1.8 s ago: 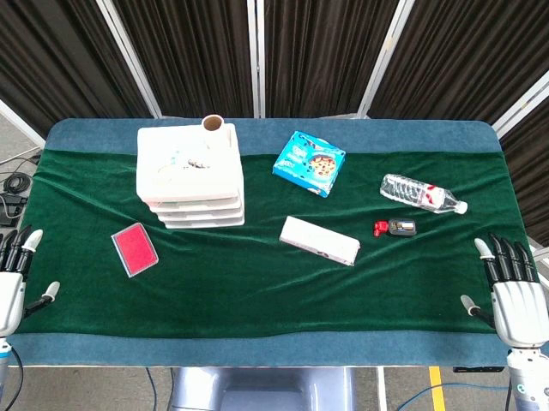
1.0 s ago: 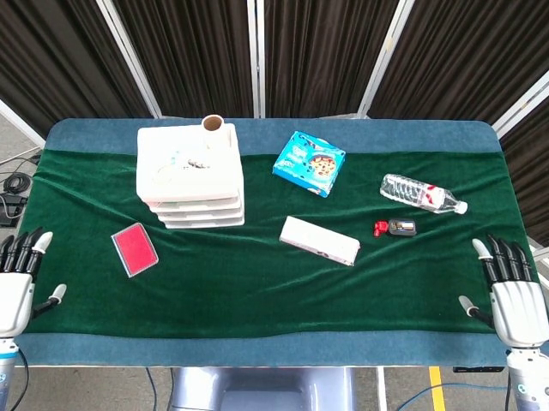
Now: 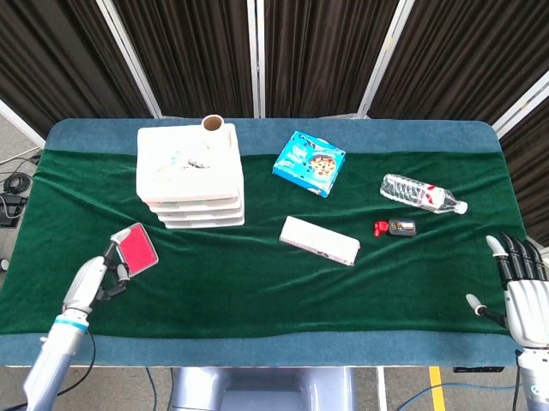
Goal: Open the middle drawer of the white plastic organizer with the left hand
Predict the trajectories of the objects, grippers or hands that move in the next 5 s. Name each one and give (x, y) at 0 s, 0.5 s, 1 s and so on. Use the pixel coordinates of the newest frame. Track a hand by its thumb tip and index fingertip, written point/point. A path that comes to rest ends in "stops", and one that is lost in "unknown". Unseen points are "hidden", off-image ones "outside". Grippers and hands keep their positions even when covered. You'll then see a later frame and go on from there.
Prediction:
translucent plastic middle drawer: (195, 184) (195, 184) (195, 184) (195, 184) (195, 184) (196, 182) (196, 182) (197, 183) (198, 188) (199, 193) (199, 194)
left robot hand: (121, 266)/(130, 230) (150, 257)/(160, 224) (171, 251)/(181, 222) (185, 245)/(195, 218) (196, 243)/(205, 217) (202, 241)/(210, 215) (205, 242)/(213, 214) (207, 243)/(215, 214) (207, 246)/(216, 220) (206, 250)/(218, 226) (196, 254)/(210, 230)
right robot hand: (468, 295)/(488, 237) (474, 295)/(497, 235) (476, 295)/(499, 235) stops

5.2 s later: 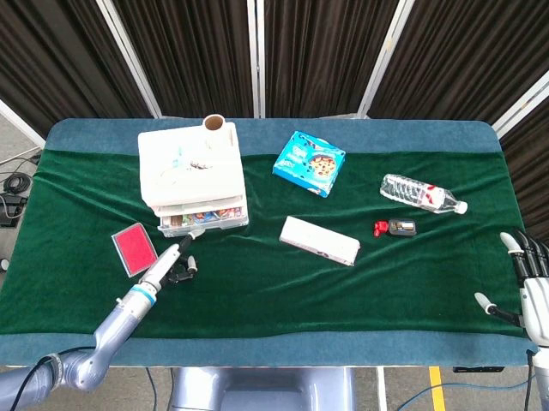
translucent plastic middle drawer: (199, 194) (199, 194) (199, 194) (199, 194) (199, 195) (201, 205) (202, 210) (203, 215) (203, 217) stops
left robot hand: (190, 257)/(204, 230) (184, 264)/(202, 237) (178, 253)/(191, 223) (180, 246)/(190, 217) (187, 247)/(192, 225) (189, 251)/(194, 232) (191, 254)/(197, 237) (194, 259)/(200, 242) (196, 263)/(202, 245) stops

